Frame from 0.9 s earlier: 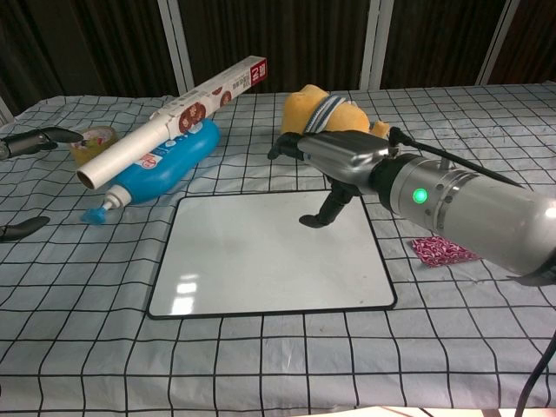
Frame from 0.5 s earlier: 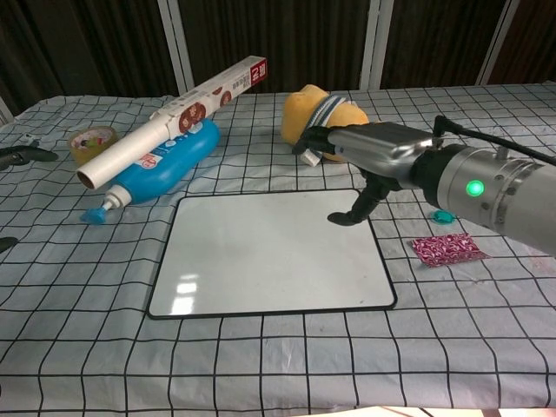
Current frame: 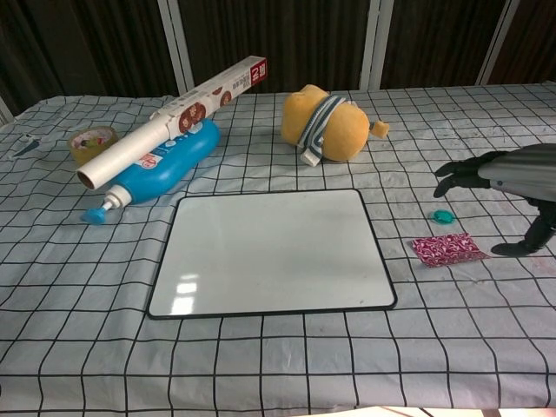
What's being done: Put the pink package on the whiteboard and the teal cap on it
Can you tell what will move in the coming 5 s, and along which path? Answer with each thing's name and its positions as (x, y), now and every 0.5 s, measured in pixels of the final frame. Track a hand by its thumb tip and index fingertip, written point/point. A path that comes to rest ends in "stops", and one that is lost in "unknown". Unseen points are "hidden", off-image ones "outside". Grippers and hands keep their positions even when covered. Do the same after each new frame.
pink patterned package: (447, 250) (447, 250) (453, 253) (447, 247) (390, 237) (310, 246) (289, 254) stops
teal round cap: (443, 217) (443, 217) (443, 218) (443, 218) (443, 218) (443, 218) hidden (443, 218) (445, 220) (443, 218) (369, 217)
right robot hand: (493, 249)/(436, 195) (486, 274)/(434, 227) (485, 271)/(444, 233) (475, 262)/(444, 229) (416, 253)/(390, 220) (342, 255)/(315, 215) (376, 238)/(348, 199) (449, 225)/(431, 201) (453, 230)/(440, 210) (446, 228)/(438, 209) (372, 228)/(364, 208)

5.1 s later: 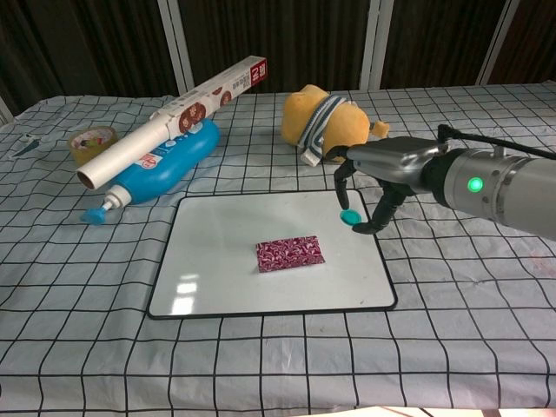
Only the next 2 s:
teal round cap: (350, 217) (300, 248) stops
right robot hand: (354, 228)/(346, 208) (303, 260)/(295, 240) (306, 259)/(271, 199) (410, 233)/(359, 158) outside

